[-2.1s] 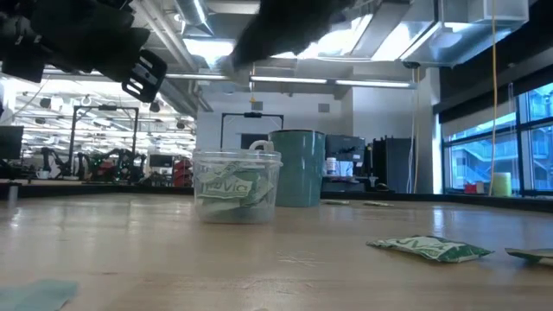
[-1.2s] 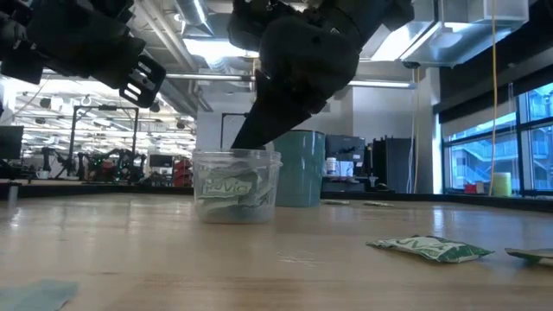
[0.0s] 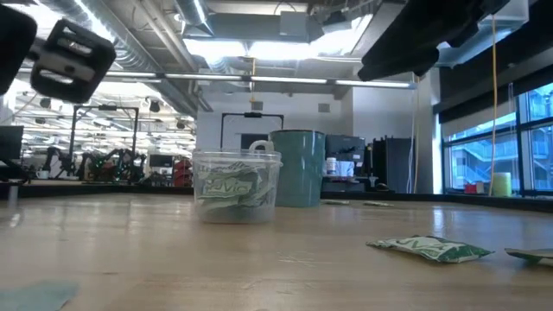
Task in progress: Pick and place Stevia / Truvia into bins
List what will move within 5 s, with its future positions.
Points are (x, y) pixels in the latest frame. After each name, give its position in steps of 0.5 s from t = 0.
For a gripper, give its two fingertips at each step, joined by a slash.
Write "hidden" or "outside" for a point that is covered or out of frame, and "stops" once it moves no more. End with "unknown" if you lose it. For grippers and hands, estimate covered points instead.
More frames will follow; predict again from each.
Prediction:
green and white sweetener packet: hidden hidden hidden hidden (95, 108) (236, 122) (239, 173) stops
green and white sweetener packet: (430, 249) (430, 249) (430, 249) (430, 249) (430, 249) (430, 249) (430, 249) (430, 249) (430, 249) (435, 249) (440, 243)
robot's left gripper: outside outside outside outside (160, 36)/(159, 36) (251, 116)/(251, 115) (245, 166)/(243, 167) (228, 98)/(220, 94) (172, 69)/(160, 62) (158, 57)/(145, 48) (156, 67)/(143, 59)
robot's right gripper: (365, 65)/(361, 77) (363, 61)/(360, 75) (364, 62)/(360, 76) (364, 62)/(360, 75) (365, 64)/(361, 76) (367, 68)/(363, 80) (368, 69)/(364, 80) (368, 64)/(363, 76) (409, 162)/(387, 167) (430, 241)/(407, 237) (429, 246)/(425, 245)

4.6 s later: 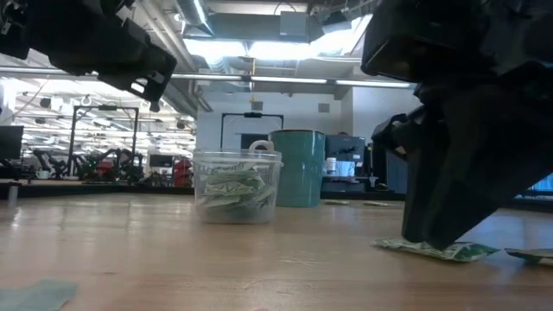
green and white sweetener packet: (436, 249) (441, 241) (442, 237) (436, 241) (430, 244) (426, 245) (422, 245) (419, 205) (321, 119) (247, 94) (243, 118)
robot's left gripper: (157, 61)/(144, 53) (156, 67)/(143, 59) (155, 68)/(142, 60) (154, 71)/(141, 63) (152, 74)/(138, 67) (150, 78)/(137, 71) (148, 86)/(134, 79) (147, 86)/(134, 79) (140, 87)/(125, 80) (127, 107)/(111, 100) (127, 107)/(112, 100)
robot's right gripper: (434, 245)/(413, 241) (428, 246)/(427, 246) (434, 250)/(432, 249) (414, 217)/(413, 217) (412, 197)/(407, 197) (428, 205)/(402, 204) (427, 261)/(410, 254) (423, 242)/(420, 241) (318, 110)/(315, 112) (235, 75)/(235, 77) (235, 126)/(235, 127)

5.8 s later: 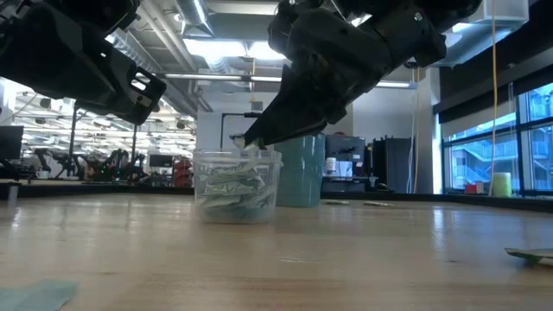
green and white sweetener packet: (247, 147) (244, 157) (242, 167) (241, 169) (241, 169) (241, 169) (241, 169) (241, 169) (243, 172) stops
green and white sweetener packet: (537, 256) (537, 256) (537, 256) (537, 256) (538, 256) (513, 241) (378, 158) (243, 74) (242, 116) (241, 158) (240, 167)
robot's left gripper: (127, 107)/(113, 100) (123, 106)/(108, 99) (122, 100)/(105, 91) (125, 99)/(108, 91) (126, 99)/(109, 91) (126, 99)/(109, 91) (126, 99)/(109, 91) (124, 100)/(107, 92) (121, 106)/(105, 98) stops
robot's right gripper: (244, 143)/(245, 144) (248, 125)/(250, 131) (454, 97)/(415, 114) outside outside/(531, 244) outside/(547, 269) (487, 201)/(484, 201) (244, 76)/(244, 76) (238, 156)/(238, 155) (241, 164)/(242, 164) (222, 111)/(228, 114)

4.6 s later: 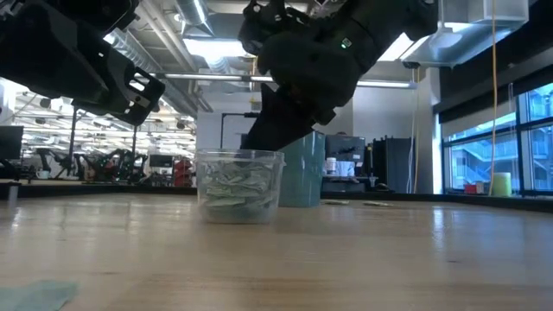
green and white sweetener packet: (35, 297) (35, 297) (35, 297) (35, 297) (35, 297) (28, 301) (104, 222) (181, 142) (241, 93) (232, 164) (236, 166)
robot's left gripper: (121, 106)/(104, 98) (122, 93)/(102, 86) outside outside (5, 128)/outside outside outside outside (251, 111)/(251, 111) (223, 155)/(223, 155) (230, 148)/(227, 148)
robot's right gripper: (239, 162)/(240, 162) (230, 77)/(235, 84) (335, 5)/(331, 24) (339, 10)/(336, 28) (340, 17)/(336, 32) (342, 16)/(337, 31) (344, 20)/(339, 34) (350, 29)/(344, 41) (361, 46)/(354, 55) (377, 68)/(369, 73) (388, 64)/(381, 69)

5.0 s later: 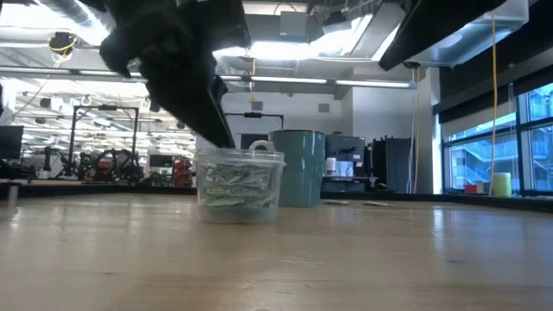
green and white sweetener packet: (378, 204) (378, 204) (378, 204) (378, 204) (376, 203) (366, 177) (343, 114) (282, 77) (223, 117) (230, 148) (232, 156)
robot's left gripper: (230, 148)/(227, 148) (236, 67)/(233, 63) (220, 41)/(215, 34) (220, 43)/(215, 36) (219, 45)/(215, 39) (219, 46)/(214, 40) (216, 53)/(211, 48) (215, 57)/(210, 52) (208, 73)/(202, 68) stops
robot's right gripper: (388, 64)/(381, 69) (400, 94)/(401, 97) (381, 160)/(387, 160) (381, 189)/(389, 189) (383, 213)/(389, 211) (382, 195)/(382, 195) (366, 124)/(366, 124) (304, 90)/(304, 90) (249, 135)/(249, 135) (257, 150)/(257, 150) (245, 121)/(245, 122)

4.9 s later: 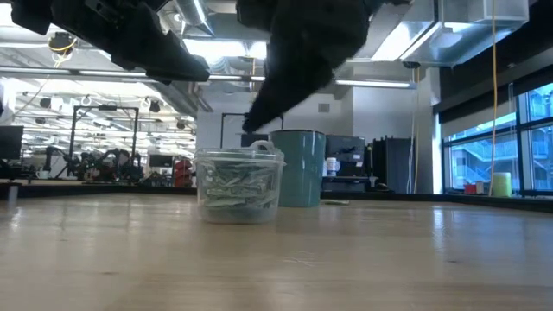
green and white sweetener packet: (231, 181) (231, 181) (231, 181) (231, 181) (231, 181) (231, 181) (231, 181) (231, 181) (231, 181) (237, 183) (260, 185)
green and white sweetener packet: (241, 181) (241, 181) (241, 181) (241, 181) (241, 181) (241, 181) (241, 181) (241, 181) (241, 182) (247, 184) (270, 186)
green and white sweetener packet: (245, 177) (245, 177) (245, 177) (245, 177) (245, 177) (245, 177) (245, 177) (245, 177) (245, 178) (250, 180) (274, 181)
green and white sweetener packet: (238, 173) (238, 173) (238, 173) (238, 173) (238, 173) (238, 173) (238, 173) (238, 173) (238, 173) (243, 177) (267, 178)
green and white sweetener packet: (236, 166) (236, 166) (236, 166) (236, 166) (236, 166) (236, 166) (236, 166) (236, 166) (236, 167) (242, 171) (265, 173)
green and white sweetener packet: (232, 156) (232, 156) (232, 156) (232, 156) (232, 156) (232, 156) (232, 156) (232, 156) (232, 158) (239, 166) (263, 168)
green and white sweetener packet: hidden hidden hidden hidden hidden hidden hidden (237, 139) (235, 103) (241, 162) (263, 162)
clear plastic container: (239, 186) (239, 186) (239, 186) (239, 186) (239, 186) (239, 186) (239, 186) (239, 186) (239, 186) (245, 186) (268, 187)
robot's left gripper: (206, 76)/(201, 71) (209, 86)/(206, 83) (217, 121)/(217, 119) (224, 138)/(224, 137) (237, 180)/(239, 181) (244, 206)/(245, 207) (242, 201)/(242, 201) (237, 132)/(237, 131) (228, 90)/(228, 89) (223, 156)/(221, 156) (228, 129)/(221, 123)
robot's right gripper: (248, 132)/(249, 133) (314, 87)/(311, 91) (357, 80)/(354, 87) (363, 89)/(360, 95) (366, 92)/(362, 98) (368, 95)/(364, 101) stops

